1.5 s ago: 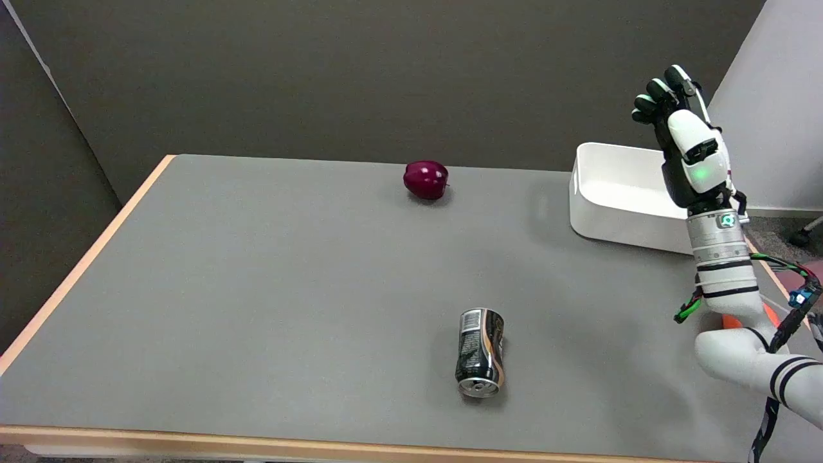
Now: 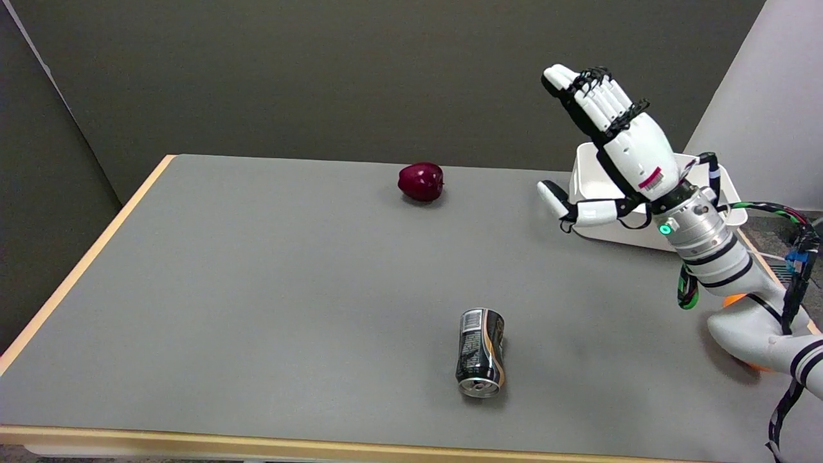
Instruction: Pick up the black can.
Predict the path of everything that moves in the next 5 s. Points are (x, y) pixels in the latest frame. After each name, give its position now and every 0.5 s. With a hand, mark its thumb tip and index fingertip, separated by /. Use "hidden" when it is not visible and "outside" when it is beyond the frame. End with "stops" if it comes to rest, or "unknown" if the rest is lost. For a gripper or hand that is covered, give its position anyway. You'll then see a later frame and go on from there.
black can: (481, 352) (481, 352) (481, 352) (481, 352) (481, 352) (481, 352) (481, 352) (479, 352) (477, 352) (469, 350) (460, 347)
white five-fingered robot hand: (541, 184)/(548, 72) (556, 199)/(544, 100) (563, 224)/(534, 138) (553, 265)/(498, 205) (548, 298)/(481, 254) (536, 323)/(466, 280) (524, 344)/(452, 299) (513, 355)/(441, 311) (502, 365)/(430, 321) (493, 369)/(422, 326) (482, 368)/(414, 332)

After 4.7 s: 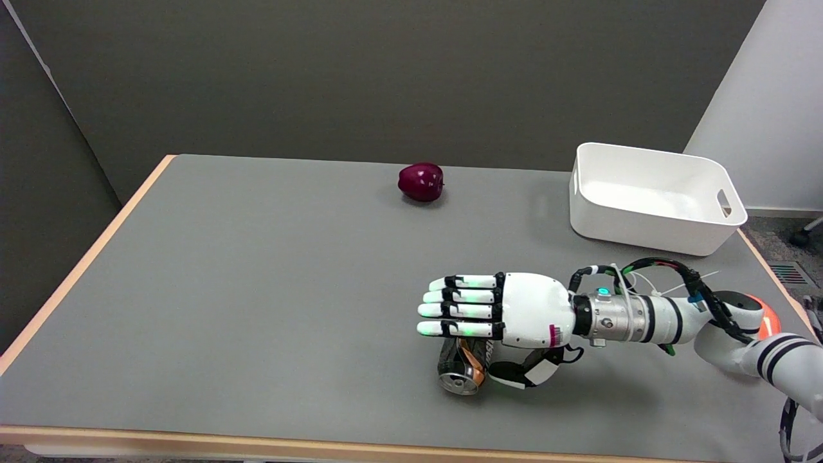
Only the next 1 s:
black can: (465, 350) (456, 346) (450, 343)
white five-fingered robot hand: (490, 370)/(419, 328) (476, 366)/(410, 334) (468, 364)/(405, 338)

